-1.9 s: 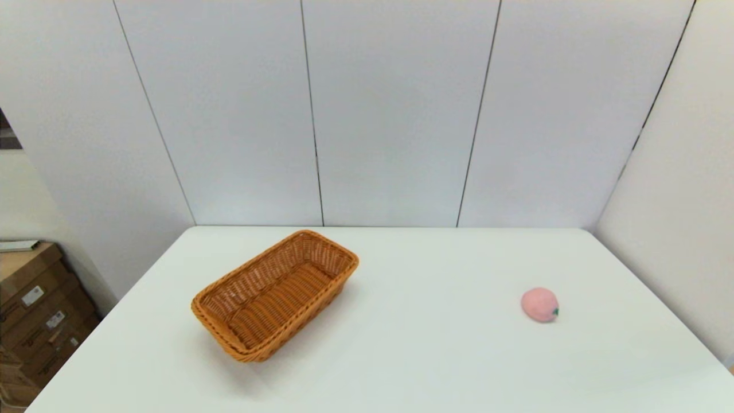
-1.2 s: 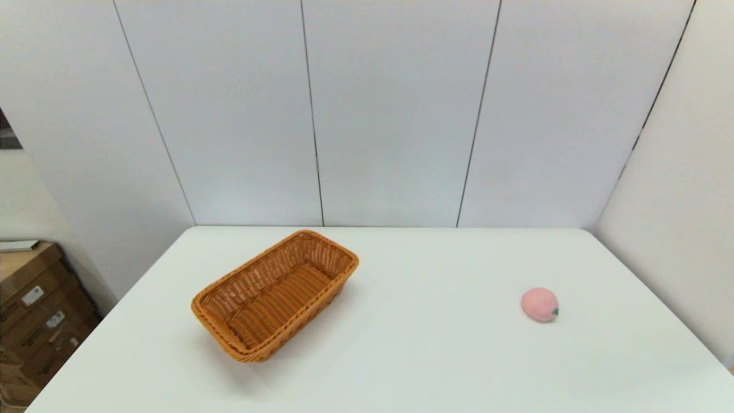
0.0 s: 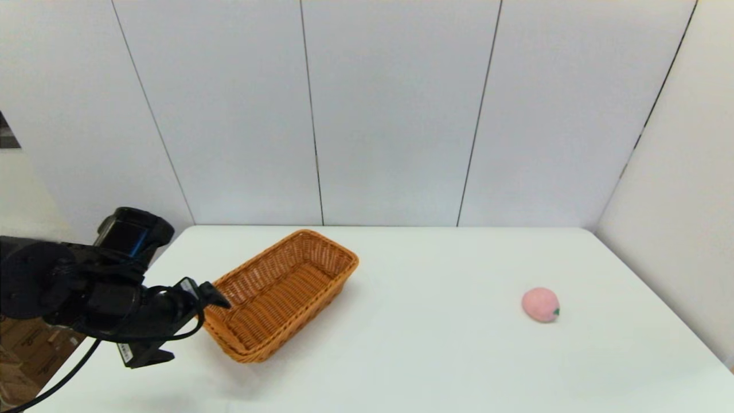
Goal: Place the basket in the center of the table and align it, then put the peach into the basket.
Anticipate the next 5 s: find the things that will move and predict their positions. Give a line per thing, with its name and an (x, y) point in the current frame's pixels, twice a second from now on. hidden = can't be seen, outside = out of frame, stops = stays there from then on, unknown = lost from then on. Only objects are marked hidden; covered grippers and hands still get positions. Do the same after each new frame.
brown wicker basket: (276, 296) (276, 296) (276, 296) (276, 296) (288, 293) (327, 285) (375, 299) (388, 319) (391, 324) (396, 329) (403, 334)
robot's left gripper: (189, 327) (214, 333) (225, 329) (229, 331) (229, 328) (252, 300) (287, 312) (305, 319) (310, 322) (325, 321) (327, 330)

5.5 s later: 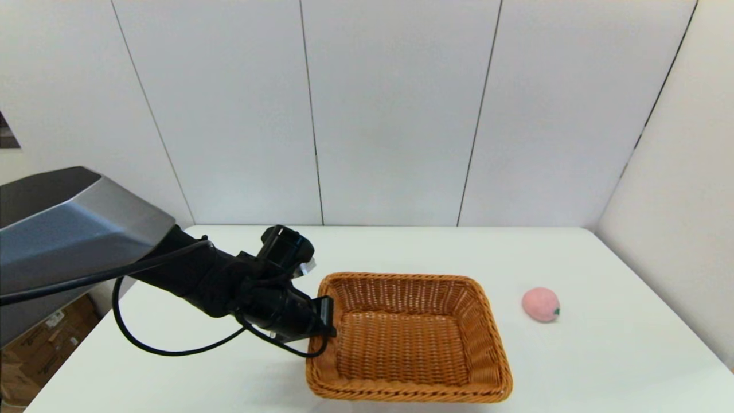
robot's left gripper: (327, 331) (327, 331) (327, 332) (323, 330) (297, 288) (113, 235) outside outside outside stops
robot's right gripper: outside outside outside outside outside outside outside outside outside outside (663, 360)

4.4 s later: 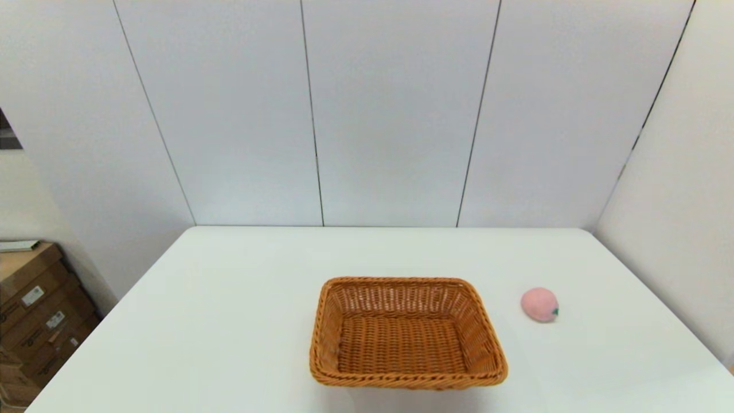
pink peach: (540, 304) (540, 304) (540, 304) (540, 304) (540, 304) (540, 304) (540, 304) (543, 302) (550, 293) (519, 301) (485, 311)
robot's right gripper: outside (688, 378) (595, 312) (563, 303) (557, 312) (554, 313) (552, 311) (552, 314) (565, 299) (575, 263) (502, 328)

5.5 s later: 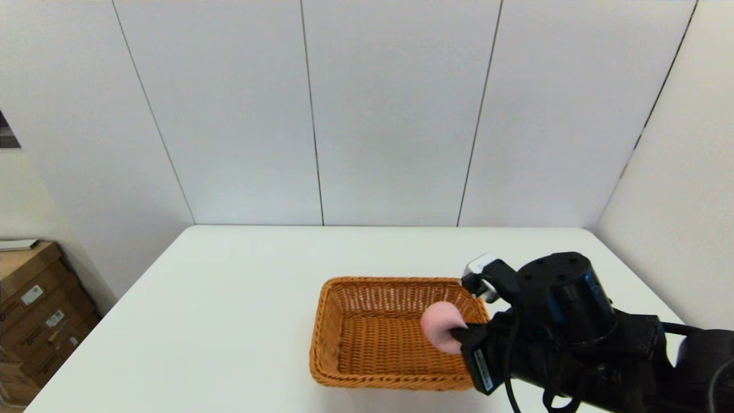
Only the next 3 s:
pink peach: (444, 327) (426, 323) (421, 342) (417, 349) stops
robot's right gripper: (458, 336) (438, 329) (442, 317) (498, 248) (721, 225) outside outside

